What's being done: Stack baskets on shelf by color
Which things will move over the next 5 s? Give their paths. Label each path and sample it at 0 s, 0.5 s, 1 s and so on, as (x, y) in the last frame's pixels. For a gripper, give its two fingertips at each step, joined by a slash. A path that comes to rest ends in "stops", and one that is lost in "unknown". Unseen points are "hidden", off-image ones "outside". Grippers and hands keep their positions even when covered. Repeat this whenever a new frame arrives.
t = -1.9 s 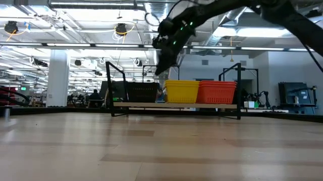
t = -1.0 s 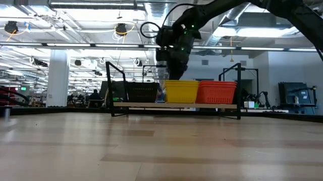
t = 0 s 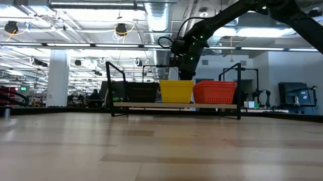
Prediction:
robot's left gripper: outside outside outside outside outside outside outside outside (141, 12)/(141, 12) (127, 37)/(127, 37) (103, 43)/(103, 43)
robot's right gripper: (177, 91)/(177, 91) (177, 90)/(177, 90) (196, 62)/(196, 62) (216, 77)/(216, 77) (210, 85)/(210, 85) (202, 83)/(202, 83) (199, 63)/(199, 63) outside outside outside outside

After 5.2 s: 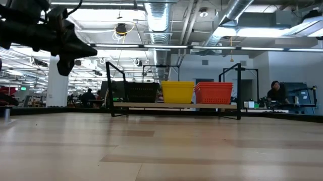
robot's left gripper: (97, 52)/(97, 52) (95, 55)/(95, 55) (95, 56)/(95, 56) (93, 66)/(93, 66) (89, 76)/(89, 76) (89, 76)/(89, 76) (94, 60)/(94, 60) (92, 40)/(92, 40) (87, 41)/(87, 41) (85, 36)/(85, 36) (85, 43)/(85, 43)
robot's right gripper: outside (271, 4)/(271, 4) (248, 40)/(248, 40) (246, 49)/(246, 51) (246, 54)/(246, 56) (246, 54)/(246, 57) (247, 43)/(247, 46) (252, 30)/(251, 32) (252, 30)/(251, 32) (256, 29)/(254, 31) (257, 34)/(255, 36)

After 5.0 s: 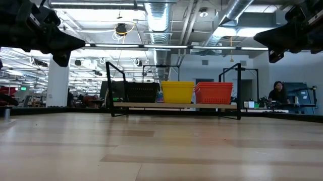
robot's right gripper: (257, 34)/(255, 36) (257, 42)/(255, 43) (252, 47)/(251, 48) (252, 48)/(251, 49) (252, 48)/(251, 49) (252, 48)/(251, 49) (253, 51)/(252, 52) stops

